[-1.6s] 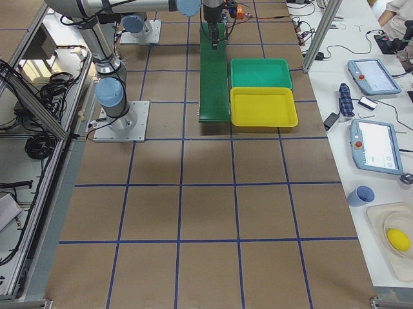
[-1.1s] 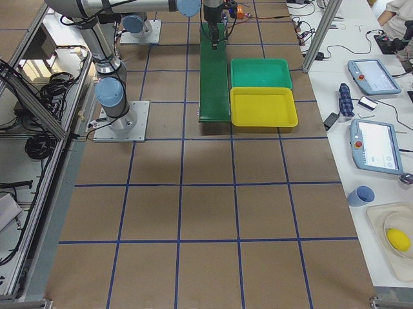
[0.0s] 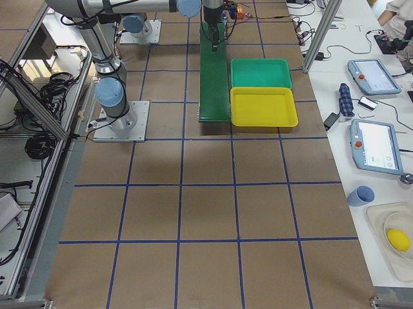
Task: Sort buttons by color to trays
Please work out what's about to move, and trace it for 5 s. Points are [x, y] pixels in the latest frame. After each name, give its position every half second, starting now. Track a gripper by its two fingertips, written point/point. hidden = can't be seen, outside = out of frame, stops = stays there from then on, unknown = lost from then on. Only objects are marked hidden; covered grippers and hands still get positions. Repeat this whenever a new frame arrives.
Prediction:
robot's left gripper: outside outside outside outside outside outside outside outside/[229, 0] outside/[230, 2] outside/[229, 4] [226, 1]/[229, 6]

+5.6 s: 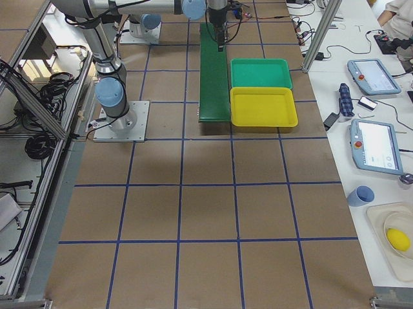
robot's left gripper: outside/[231, 2] outside outside/[242, 5] [227, 7]/[228, 13] [218, 14]/[218, 19] [216, 17]/[216, 23] [214, 20]/[214, 26] [213, 15]/[212, 22] outside/[222, 2] outside/[233, 1] [237, 1]/[239, 8]

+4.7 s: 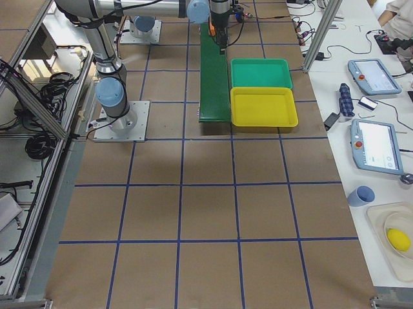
plain orange cylinder: [212, 29] [212, 31] [213, 32] [213, 33] [213, 35] [213, 37] [213, 39] [213, 40] [213, 42] [214, 44] [214, 45]
robot's left gripper: outside/[236, 4] [239, 2]/[240, 9] [240, 4]/[240, 11] [242, 4]/[242, 11] [242, 6]/[242, 12] [241, 9]/[241, 14] [240, 11]/[240, 17] [236, 5]/[236, 10] [226, 7]/[227, 12] [219, 16]/[220, 22] [215, 20]/[217, 26]

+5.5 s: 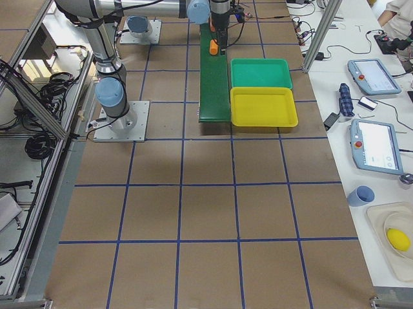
plain orange cylinder: [214, 47] [214, 49] [214, 51] [214, 52] [214, 54] [214, 55] [214, 57] [214, 59] [214, 61] [214, 63] [214, 65]
orange cylinder with white print: [212, 24] [212, 26] [212, 27] [212, 28] [213, 30] [213, 31] [213, 33] [213, 35] [213, 36] stops
robot's left gripper: [214, 21]/[215, 27] [220, 2]/[221, 8] outside outside outside/[216, 4] [214, 5]/[215, 10] [214, 8]/[214, 10] outside/[222, 1] [224, 3]/[225, 4] [219, 16]/[219, 18] [216, 22]/[217, 24]

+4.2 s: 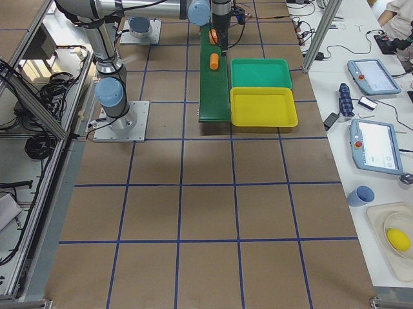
plain orange cylinder: [214, 62] [214, 64] [214, 66] [214, 68] [215, 69] [215, 71] [215, 73] [215, 76] [215, 78] [215, 80] [215, 82]
orange cylinder with white print: [213, 37] [213, 38] [213, 40] [214, 42] [214, 44] [214, 45] [214, 47] [214, 49] [214, 51] [214, 53] [214, 55]
green push button: hidden hidden hidden [214, 26] [214, 28] [214, 29] [214, 31] [214, 33] [215, 35] [215, 37] [215, 38]
robot's left gripper: [221, 10]/[222, 12] [216, 20]/[217, 22] [216, 21]/[217, 24] [222, 5]/[224, 12] outside/[224, 0] outside/[223, 3] [223, 4]/[223, 9] [222, 9]/[222, 13] stops

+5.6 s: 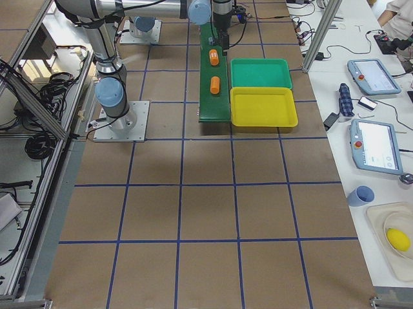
plain orange cylinder: [215, 85] [215, 87] [216, 90] [216, 92] [216, 94] [216, 97] [216, 99] [216, 102] [216, 104] [216, 107] [216, 108]
orange cylinder with white print: [214, 57] [214, 59] [214, 61] [214, 63] [214, 66] [214, 68] [214, 70] [214, 72] [214, 74] [214, 76] [214, 77]
green push button: [215, 41] [215, 43] [215, 44] [215, 46] [215, 48] [216, 50] [216, 52] [216, 54] [216, 56] stops
robot's left gripper: [227, 6]/[226, 8] [223, 14]/[224, 16] [217, 19]/[217, 21] [217, 18]/[217, 23] [223, 6]/[224, 13] outside/[227, 4] [224, 6]/[224, 10] [223, 12]/[223, 16] [224, 14]/[224, 18] [224, 17]/[223, 20] [224, 18]/[223, 20]
robot's right gripper: [221, 45]/[225, 55] [221, 44]/[225, 55] [221, 43]/[225, 54] [221, 44]/[225, 55] [222, 43]/[226, 53] [227, 43]/[231, 53] [227, 41]/[231, 51] [225, 38]/[227, 50] [224, 38]/[225, 50] [226, 37]/[226, 48] [225, 44]/[225, 54]

